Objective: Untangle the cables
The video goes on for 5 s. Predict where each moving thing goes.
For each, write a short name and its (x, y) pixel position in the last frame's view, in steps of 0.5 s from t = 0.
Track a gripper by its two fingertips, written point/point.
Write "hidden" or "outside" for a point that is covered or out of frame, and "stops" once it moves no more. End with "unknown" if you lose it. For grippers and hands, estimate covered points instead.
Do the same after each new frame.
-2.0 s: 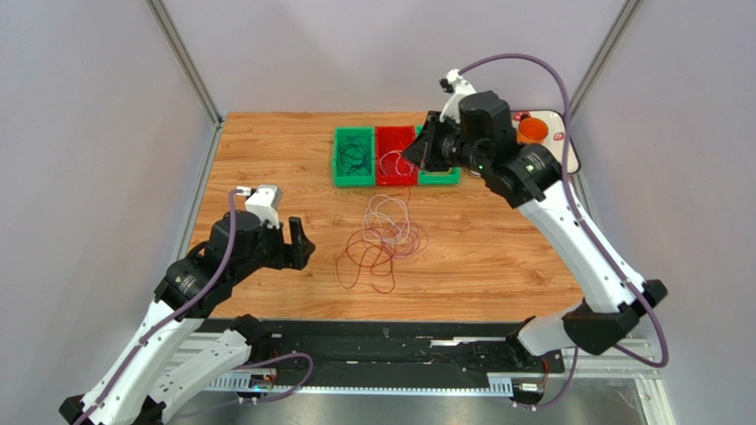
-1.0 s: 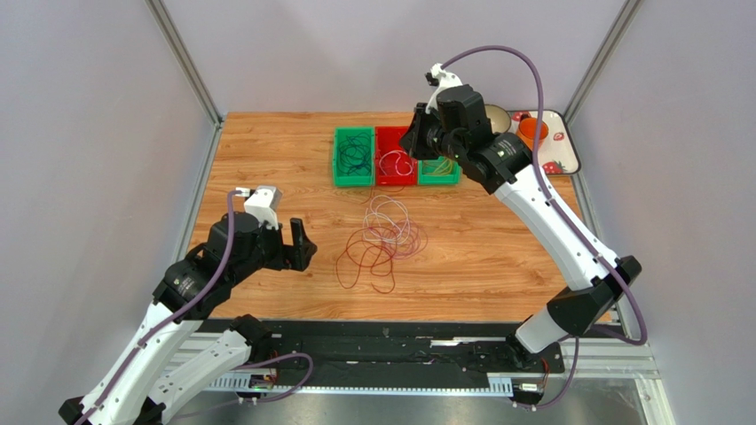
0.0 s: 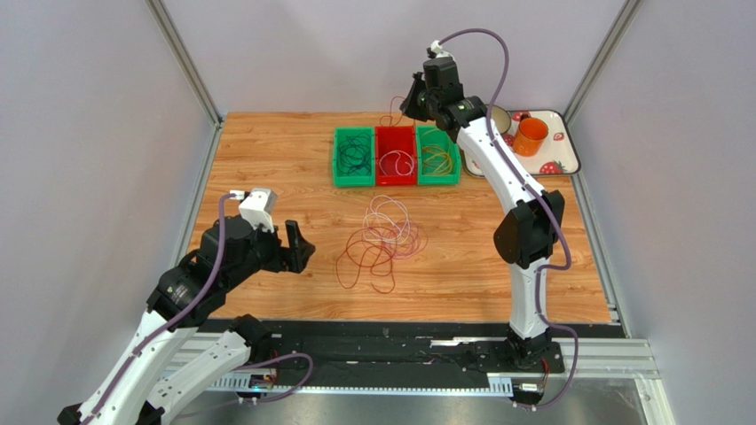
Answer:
short red cable: (395, 127) (395, 135) (396, 145) (396, 153) stops
robot's left gripper: (282, 241)/(314, 246) (282, 242)/(314, 246) (282, 242)/(314, 246) (282, 242)/(314, 246) (282, 242)/(314, 246) (282, 242)/(313, 246) (282, 242)/(313, 246) (282, 241)/(314, 245) (300, 257)/(329, 258) (317, 275)/(342, 274) (339, 274)/(347, 274)
robot's right gripper: (404, 107)/(404, 107) (400, 127)/(400, 127) (400, 152)/(400, 152) (404, 161)/(404, 161) (394, 153)/(405, 156) (391, 128)/(396, 129) (392, 151)/(393, 151) (388, 136)/(393, 137) (406, 160)/(414, 162) (405, 192)/(413, 194) (381, 212)/(392, 213)

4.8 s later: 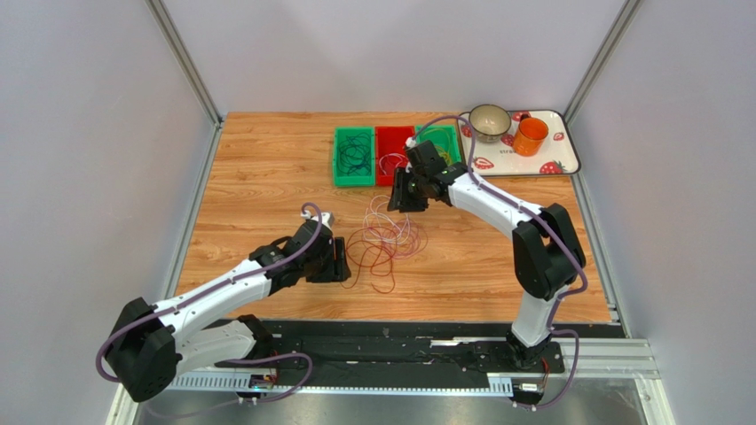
long red cable: (369, 255) (370, 257) (366, 260) (359, 257) (345, 245) (344, 246) stops
white cable: (389, 222) (387, 224) (387, 225) (401, 241) (422, 253) stops
pink cable: (400, 240) (400, 240) (400, 240) (404, 251) (408, 267) stops
robot's left gripper: (330, 274)/(349, 274) (344, 273)/(344, 273) (330, 272)/(330, 272) (319, 253)/(319, 253) (320, 234)/(320, 234) (311, 235)/(311, 235) stops
robot's right gripper: (389, 209)/(400, 210) (366, 205)/(378, 205) (362, 212)/(371, 211) (390, 230)/(397, 230) (413, 230)/(426, 229) (361, 219)/(384, 217) (356, 233)/(379, 233) (361, 237)/(372, 238) (362, 239)/(368, 239) (355, 235)/(371, 242) (349, 231)/(360, 238)

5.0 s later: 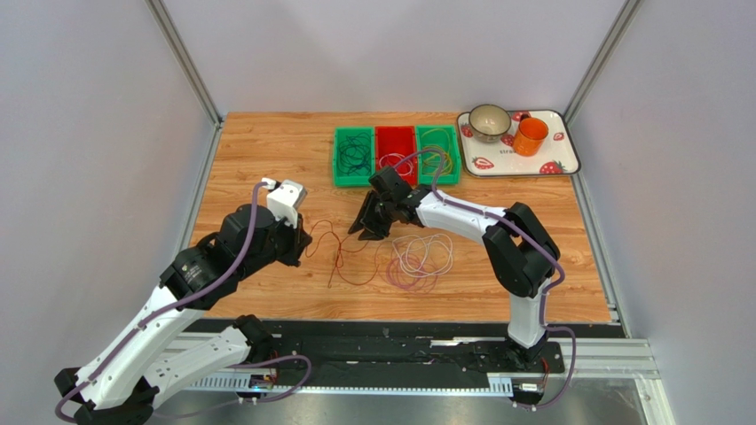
long red cable: (343, 251) (351, 240) (353, 210) (364, 206) (379, 200) (414, 186) (395, 198) (381, 219) (376, 234) stops
robot's left gripper: (310, 238)/(310, 238) (299, 234)/(299, 234) (282, 218)/(282, 218) (345, 215)/(345, 215) (340, 224)/(340, 224) (323, 236)/(323, 236) (332, 221)/(332, 221) (352, 215)/(352, 215) stops
robot's right gripper: (350, 232)/(359, 236) (379, 219)/(379, 219) (420, 187)/(420, 187) (377, 198)/(377, 198) (390, 145)/(390, 145) (524, 102)/(524, 102) (441, 139)/(441, 139) (367, 191)/(367, 191) (355, 196)/(357, 196) (355, 200)/(359, 200) (351, 201)/(363, 198)

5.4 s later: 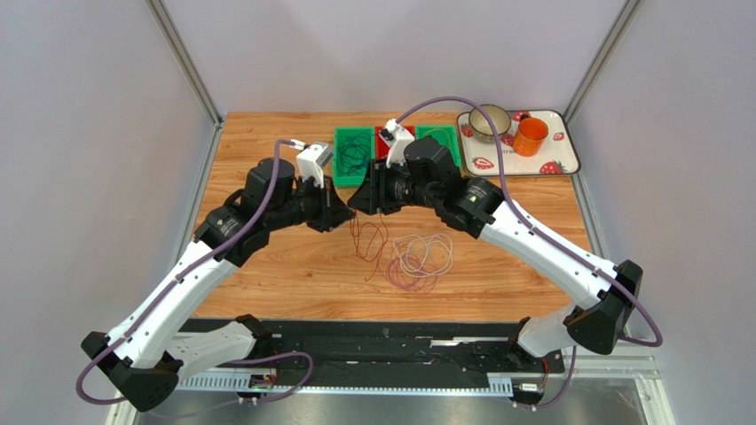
long red cable: (370, 240) (365, 241) (360, 242) (356, 244) (354, 224) (364, 172) (375, 126) (384, 110) (389, 130) (393, 143) (395, 147)
robot's left gripper: (354, 214)/(354, 214) (352, 215)/(352, 215) (352, 215)/(352, 215) (351, 216)/(354, 217) (312, 218)/(338, 227) (276, 238)/(304, 246) (274, 238)/(302, 246) (271, 238)/(298, 245) stops
robot's right gripper: (349, 203)/(359, 201) (345, 206)/(354, 204) (345, 207)/(350, 206) (345, 208)/(345, 208) (350, 193)/(350, 193) (366, 138)/(366, 138) (383, 92)/(383, 92) (388, 76)/(388, 76) (394, 108)/(394, 108) (399, 134)/(399, 134) (401, 142)/(401, 142)

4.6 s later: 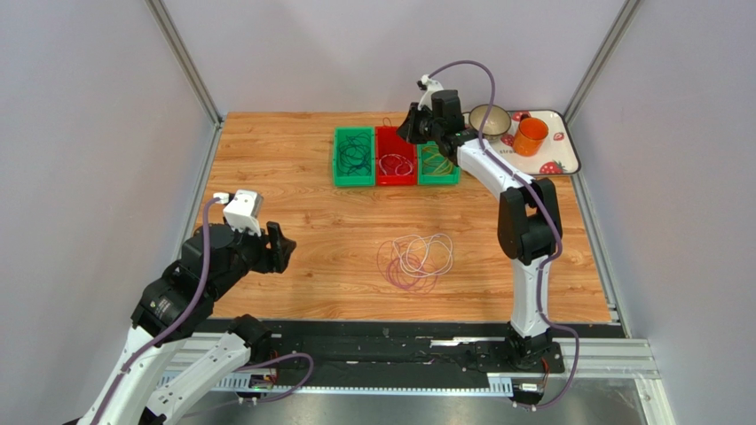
robot's left gripper: (270, 237)/(295, 242) (270, 237)/(295, 242) (271, 237)/(295, 242) (271, 237)/(295, 242) (271, 237)/(295, 241) (277, 237)/(301, 240) (332, 237)/(350, 241) (363, 255)/(386, 263) (380, 271)/(402, 275) (386, 280)/(407, 281) (397, 281)/(397, 281)
robot's right gripper: (400, 132)/(400, 132) (402, 150)/(402, 150) (396, 158)/(396, 158) (396, 150)/(403, 150) (411, 131)/(421, 132) (440, 177)/(451, 179) (435, 223)/(445, 226) (430, 234)/(441, 236) stops

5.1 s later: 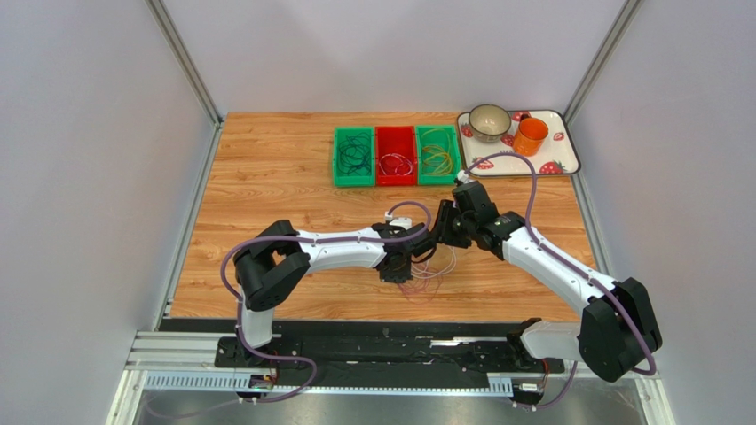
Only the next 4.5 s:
white cable: (426, 257) (426, 258) (426, 258) (426, 258) (426, 258) (416, 255) (402, 251) (389, 252) (379, 255) (380, 255)
pink cable: (417, 277) (394, 270) (393, 270) (394, 270) (396, 272) (385, 266) (370, 256) (358, 255) (350, 259) (345, 267)
robot's left gripper: (397, 280)/(397, 280) (366, 255)/(366, 255) (360, 254)/(386, 257) (367, 261)/(390, 264) (373, 266)/(385, 267) (372, 261)/(372, 261) (363, 227)/(363, 227) (335, 211)/(335, 211) (309, 187)/(309, 187) (312, 239)/(337, 246)
robot's right gripper: (430, 238)/(441, 240) (429, 238)/(441, 240) (429, 238)/(441, 240) (429, 238)/(441, 240) (429, 238)/(441, 240) (430, 236)/(441, 239) (407, 215)/(424, 216) (378, 204)/(391, 201) (364, 234)/(382, 229) (368, 255)/(383, 255)

